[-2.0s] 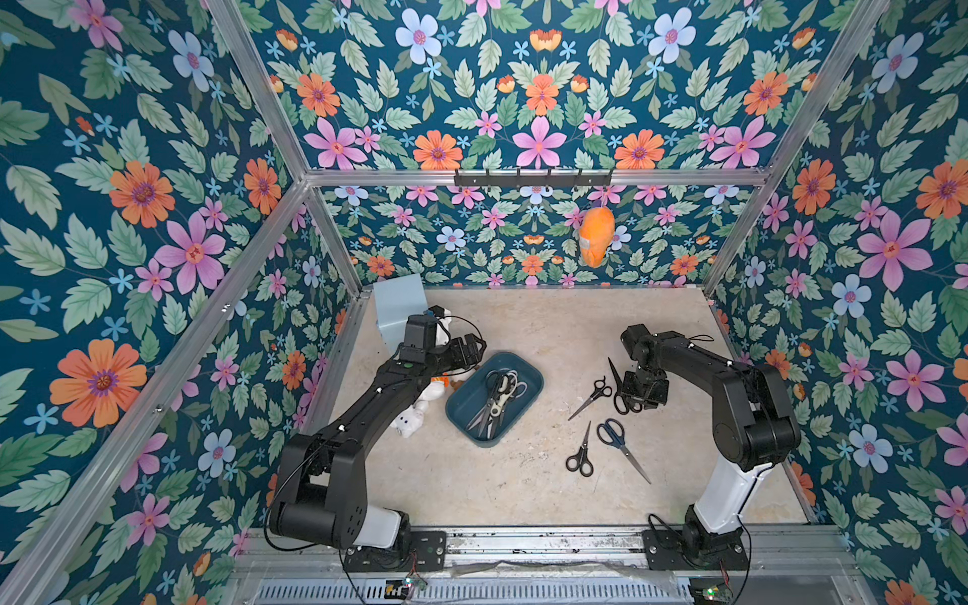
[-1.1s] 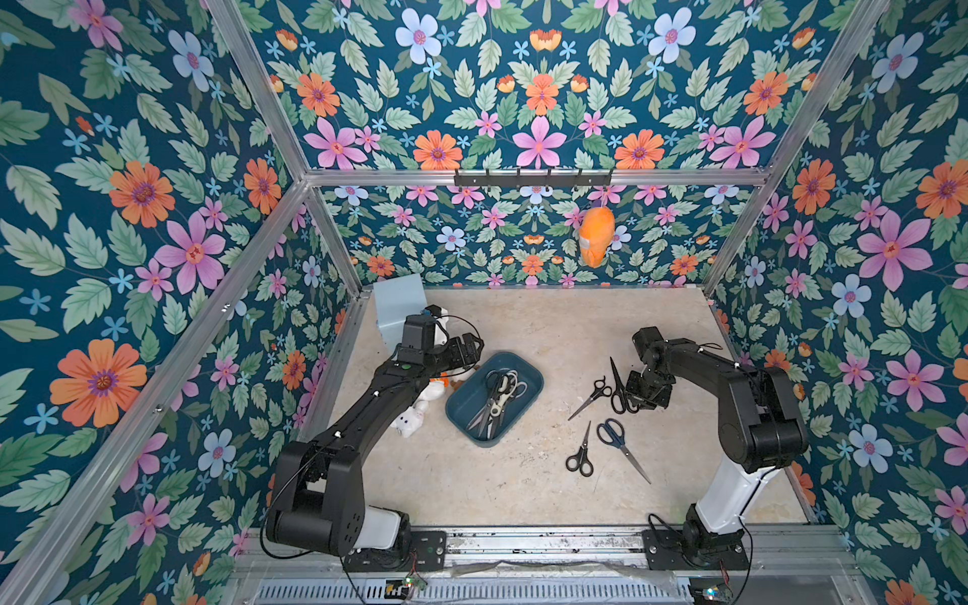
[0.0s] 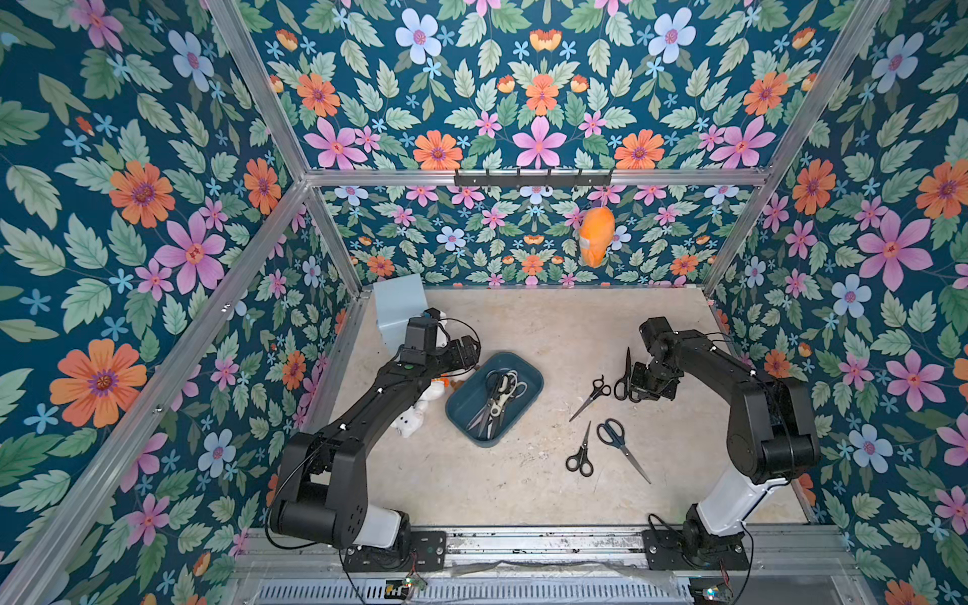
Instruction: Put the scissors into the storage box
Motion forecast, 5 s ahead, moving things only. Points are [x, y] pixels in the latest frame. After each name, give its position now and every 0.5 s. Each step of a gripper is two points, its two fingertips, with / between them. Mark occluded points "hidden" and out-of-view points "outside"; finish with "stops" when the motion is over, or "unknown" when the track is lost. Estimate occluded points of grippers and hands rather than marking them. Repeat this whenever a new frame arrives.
large black scissors: [628, 380] [617, 374] [525, 351] [504, 377] [489, 399] [484, 404] stops
robot's left gripper: [450, 355]/[480, 346] [446, 354]/[477, 347] [430, 347]/[459, 337] [416, 341]/[447, 329] [416, 342]/[446, 329] [416, 343]/[445, 330] [416, 345]/[445, 332] [430, 348]/[458, 337] [449, 353]/[476, 342] stops
robot's right gripper: [641, 397]/[642, 397] [628, 392]/[628, 392] [533, 376]/[534, 376] [505, 397]/[506, 398] [496, 411]/[497, 412] [486, 409]/[489, 413] [495, 373]/[505, 383] [593, 357]/[602, 367] [614, 376]/[620, 380] [607, 387]/[611, 389] [609, 392]/[613, 393]

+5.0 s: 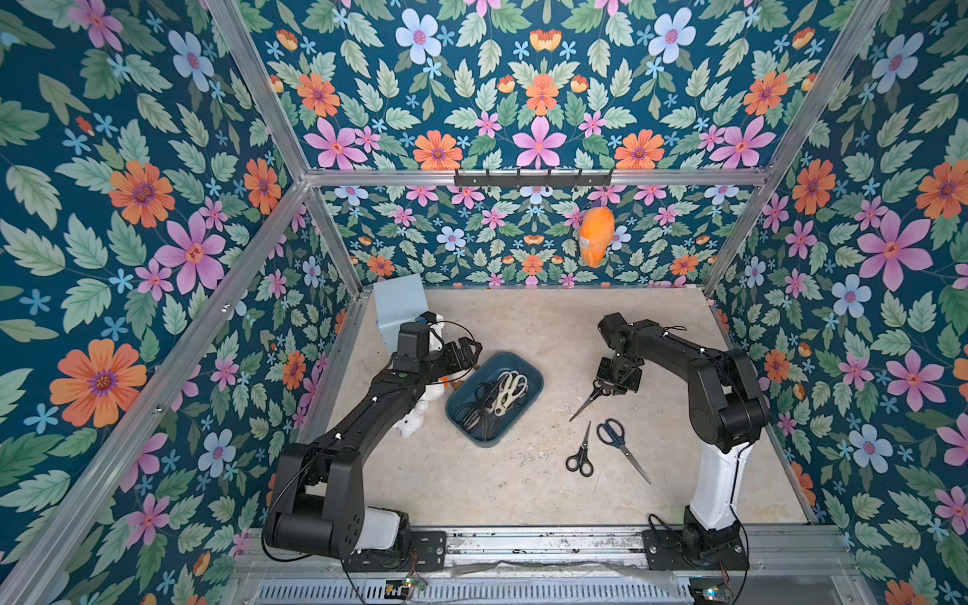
slim black-handled scissors: [593, 396] [590, 395] [590, 395] [589, 383] [546, 377] [501, 389] [492, 395] stops
robot's left gripper: [454, 357]/[480, 346] [451, 358]/[479, 347] [450, 357]/[478, 346] [445, 349]/[474, 339] [431, 349]/[460, 339] [429, 345]/[458, 335] [429, 346]/[458, 335] [429, 346]/[458, 335] [435, 347]/[463, 337] [446, 356]/[473, 344] [451, 358]/[476, 345]
robot's right gripper: [609, 392]/[613, 393] [609, 393]/[612, 394] [610, 395]/[610, 395] [613, 376]/[613, 376] [571, 375]/[571, 375] [520, 376]/[520, 376] [513, 383]/[517, 384] [519, 382]/[530, 384] [571, 436]/[583, 436] [584, 460]/[595, 459] [584, 461]/[594, 460]

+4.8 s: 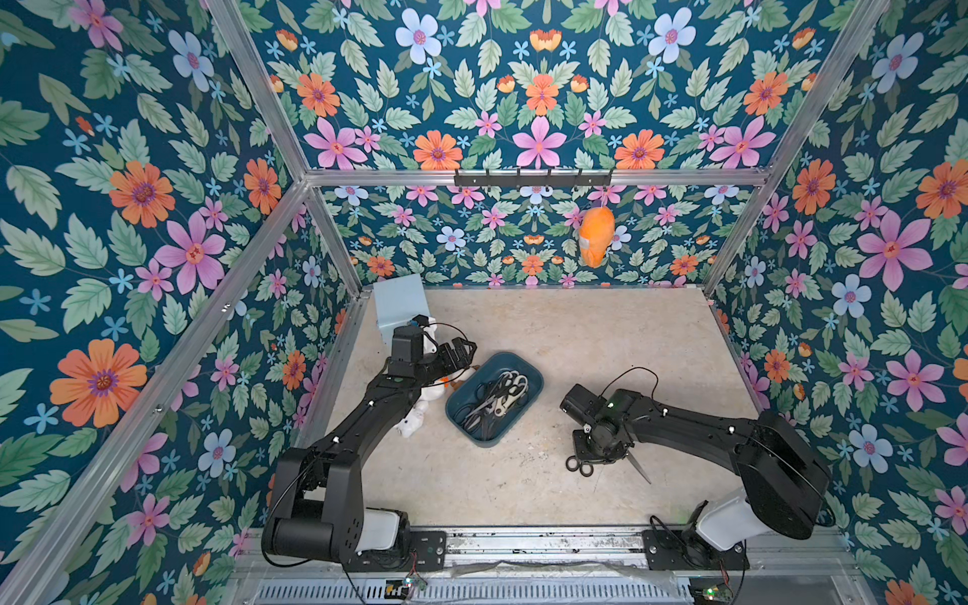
small black scissors: [581, 452] [581, 452] [581, 452] [579, 452] [578, 445] [576, 425] [577, 422] [558, 397] [522, 380] [493, 389] [489, 395]
robot's left gripper: [449, 359]/[475, 346] [450, 357]/[476, 344] [450, 355]/[476, 341] [450, 353]/[476, 340] [447, 353]/[474, 340] [444, 353]/[472, 340] [442, 351]/[470, 339] [429, 351]/[458, 339] [416, 350]/[444, 336] stops
robot's right gripper: [583, 460]/[593, 460] [570, 449]/[579, 449] [561, 462]/[570, 463] [560, 462]/[567, 462] [562, 454]/[565, 454] [563, 439]/[566, 439] [564, 439]/[565, 439] [560, 409]/[561, 409] [503, 376]/[503, 376] [483, 384]/[483, 384] [478, 391]/[480, 391]

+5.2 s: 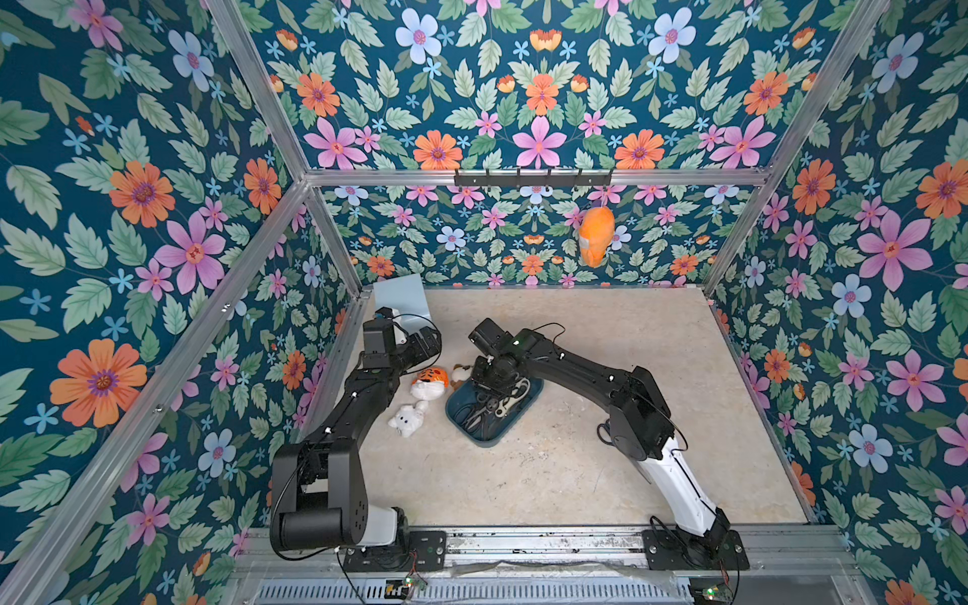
blue-handled scissors: [620, 446] [620, 446] [620, 446] [620, 446] [620, 446] [616, 445] [609, 440] [596, 424] [558, 394] [512, 390] [491, 391]
robot's left gripper: [410, 349]/[439, 334] [419, 351]/[446, 337] [455, 352]/[482, 341] [467, 354]/[494, 342] [466, 354]/[494, 343] [465, 354]/[493, 343] [463, 355]/[491, 343] [458, 352]/[487, 342] [440, 349]/[471, 340] [431, 341]/[462, 332] [425, 341]/[456, 331]
robot's right gripper: [475, 387]/[482, 390] [532, 372]/[540, 374] [610, 408]/[622, 413] [618, 420]/[629, 423] [619, 430]/[629, 432] [619, 432]/[621, 433] [619, 432]/[620, 432] [610, 408]/[611, 409] [566, 379]/[567, 379] [516, 366]/[517, 367] [510, 379]/[511, 380]

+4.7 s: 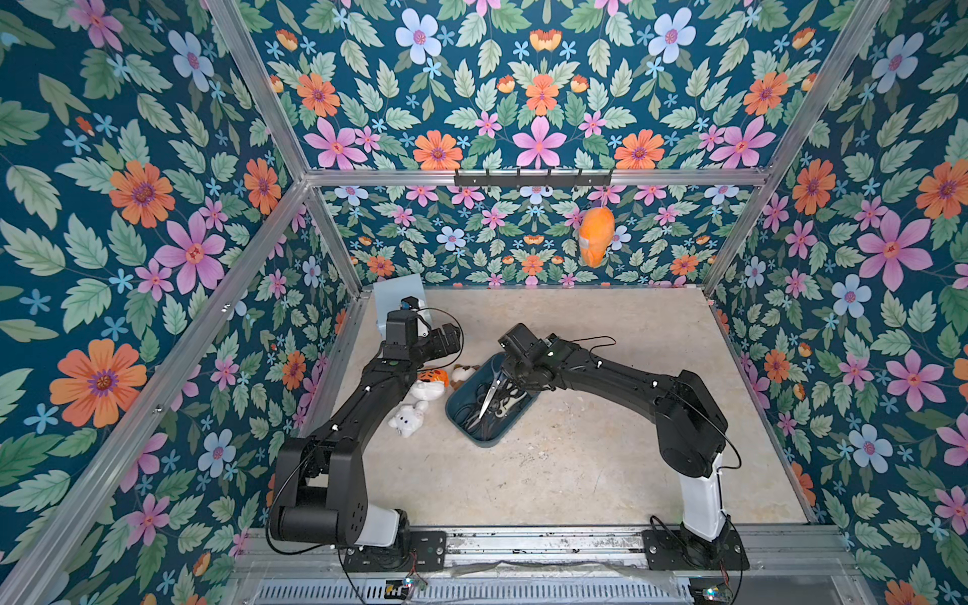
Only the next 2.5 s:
robot's left gripper: [427, 340]/[459, 331] [423, 341]/[454, 331] [420, 343]/[451, 332] [409, 348]/[444, 340] [371, 380]/[409, 370] [379, 379]/[415, 372]
robot's right gripper: [514, 373]/[514, 374] [509, 382]/[510, 382] [508, 370]/[514, 377] [604, 356]/[615, 361] [697, 390]/[713, 398] [661, 368]/[695, 376]

